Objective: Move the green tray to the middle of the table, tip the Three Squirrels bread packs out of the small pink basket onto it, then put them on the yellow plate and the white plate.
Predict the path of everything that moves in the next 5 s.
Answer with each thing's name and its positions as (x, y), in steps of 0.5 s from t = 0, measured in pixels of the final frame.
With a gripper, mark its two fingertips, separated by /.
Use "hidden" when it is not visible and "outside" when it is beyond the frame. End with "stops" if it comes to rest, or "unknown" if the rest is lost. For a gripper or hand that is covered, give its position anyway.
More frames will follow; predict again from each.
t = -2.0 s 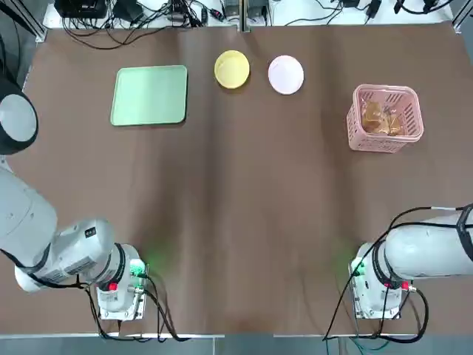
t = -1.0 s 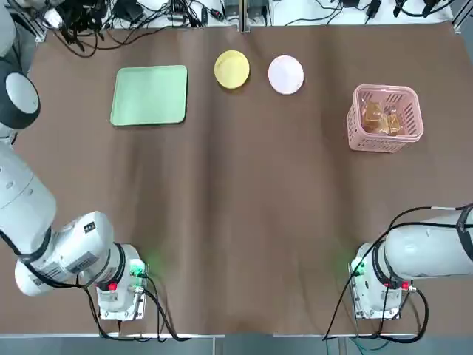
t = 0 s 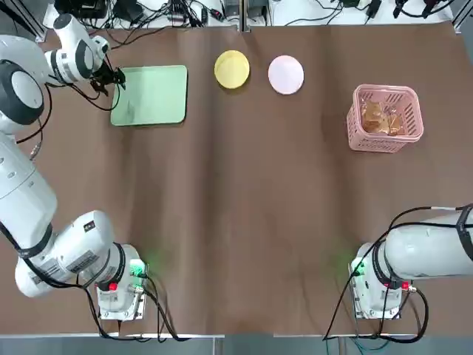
green tray: (149, 95) (148, 95) (155, 101) (174, 116) (193, 131) (218, 138) (249, 139) (259, 139) stops
left gripper: (108, 95)/(124, 88) (111, 100)/(119, 94) (119, 108)/(124, 104) (137, 123)/(141, 119) (154, 139)/(159, 134) (180, 143)/(184, 138) (210, 140)/(215, 135) (206, 128)/(217, 124) (145, 80)/(166, 77) outside outside
right gripper: (395, 18)/(424, 18) (395, 18)/(424, 18) (394, 18)/(424, 18) (394, 18)/(423, 18) (393, 18)/(422, 18) (384, 31)/(411, 31) (368, 53)/(393, 52) (357, 80)/(380, 80) (351, 99)/(372, 98) (347, 106)/(368, 104) (344, 111)/(365, 110)

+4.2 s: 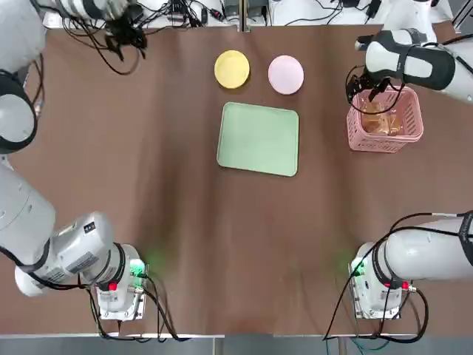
pink basket: (385, 118) (385, 118) (385, 118) (385, 118) (385, 118) (385, 118) (384, 118) (379, 109) (363, 93) (326, 85) (274, 91)
wrapped bread pack: (373, 124) (373, 124) (373, 124) (373, 124) (373, 124) (373, 124) (373, 124) (372, 117) (358, 102) (333, 90) hidden
wrapped bread pack: (372, 113) (372, 113) (372, 113) (372, 113) (373, 114) (374, 116) (375, 117) (375, 110) (362, 96) (328, 87) (282, 101)
wrapped bread pack: (394, 124) (394, 124) (394, 124) (394, 124) (394, 124) (394, 124) (393, 124) (387, 115) (385, 106) hidden hidden
right gripper: (349, 102)/(370, 101) (346, 108)/(367, 106) (343, 114)/(363, 112) (341, 118)/(361, 116) (343, 121)/(361, 119) (347, 123)/(359, 121) (350, 124)/(355, 122) (348, 114)/(353, 112) (335, 95)/(340, 93) (305, 78)/(310, 77) (260, 75)/(265, 75)

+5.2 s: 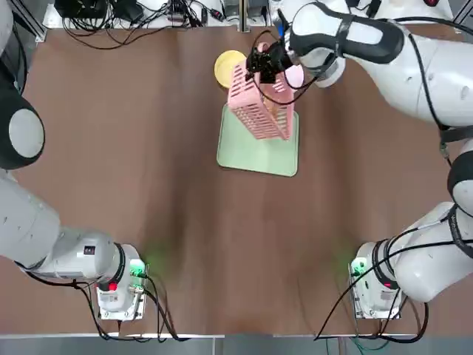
pink basket: (261, 95) (240, 100) (225, 101) (220, 100) (214, 101) (217, 104) (222, 107) (228, 110) (236, 115) (243, 120) (248, 120)
wrapped bread pack: hidden hidden hidden hidden (227, 129) (233, 134) (236, 138) (240, 141) (247, 146) (251, 149) hidden
wrapped bread pack: (271, 106) hidden hidden hidden (238, 131) (264, 143) (275, 147) (275, 147) (275, 148) (278, 149) (282, 148)
right gripper: (247, 75)/(251, 76) (231, 79)/(235, 81) (221, 81)/(224, 84) (218, 84)/(221, 87) (215, 88)/(217, 91) (220, 91)/(222, 94) (227, 96)/(228, 98) (236, 99)/(237, 102) (245, 105)/(247, 108) (256, 109)/(258, 112) (262, 109)/(264, 112)

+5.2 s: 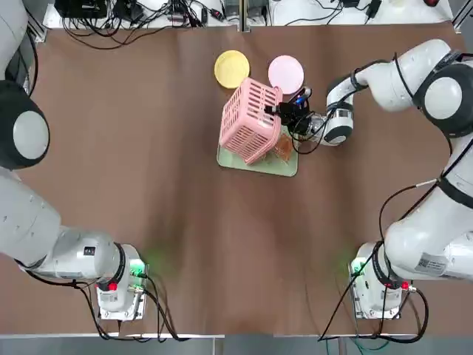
pink basket: (251, 120) (244, 111) (235, 105) (228, 98) (220, 90) (218, 82) (218, 70) (226, 61) (246, 64) (290, 66) (356, 75)
left gripper: outside outside outside outside (109, 30)/(133, 30) (112, 32)/(136, 30) (120, 40)/(143, 38) (127, 64)/(149, 65) (146, 85)/(167, 88) (168, 96)/(188, 98) (195, 112)/(216, 111)
right gripper: (265, 109)/(266, 112) (259, 101)/(261, 104) (250, 94)/(252, 97) (241, 88)/(243, 91) (233, 81)/(234, 84) (227, 68)/(229, 71) (223, 49)/(226, 51) (226, 36)/(230, 39) (242, 39)/(246, 41) (279, 45)/(284, 46) (337, 63)/(341, 63)

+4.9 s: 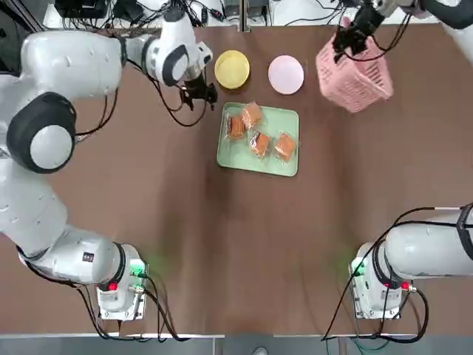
pink basket: (354, 71) (365, 90) (375, 109) (376, 117) (377, 120) stops
wrapped bread pack: (235, 128) (235, 128) (236, 128) (236, 130) (234, 135) (230, 144) (228, 151) stops
left gripper: (192, 109)/(213, 109) (208, 120)/(230, 119) (225, 130)/(247, 129) (226, 132)/(246, 130) (224, 139)/(244, 137) (220, 149)/(241, 149) (218, 156)/(239, 156) (215, 127)/(237, 129) (222, 101)/(245, 102) (234, 104)/(254, 97) (242, 112)/(259, 99)
right gripper: (336, 58)/(340, 58) (340, 83)/(345, 82) (345, 108)/(350, 106) (346, 119)/(351, 118) (343, 120)/(357, 119) (347, 96)/(369, 97) (377, 37)/(403, 39) (398, 23)/(426, 26) (404, 20)/(433, 23) (399, 20)/(429, 22) (398, 21)/(428, 23)

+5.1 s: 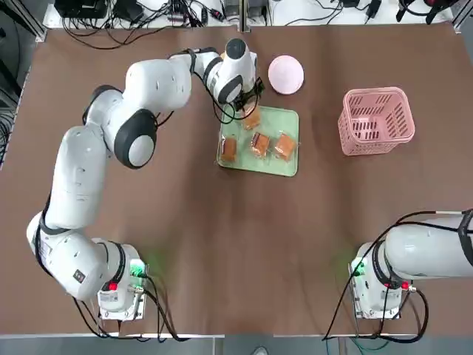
wrapped bread pack: (251, 116) (253, 118) (245, 116) (243, 119) (243, 122) (242, 125) (239, 123) (232, 120) (234, 122) (233, 120) (232, 118)
left gripper: (243, 113)/(260, 99) (245, 119)/(261, 105) (235, 118)/(253, 107) (234, 120)/(253, 113) (235, 122)/(256, 120) (236, 125)/(258, 127) (230, 125)/(250, 127) (225, 118)/(245, 120) (234, 126)/(255, 128) (253, 157)/(275, 160) (261, 164)/(284, 167)
right gripper: (398, 21)/(428, 23) (398, 17)/(428, 20) (407, 10)/(438, 13) (404, 8)/(436, 10) (398, 7)/(430, 8) (392, 5)/(423, 5) (389, 10)/(419, 9) stops

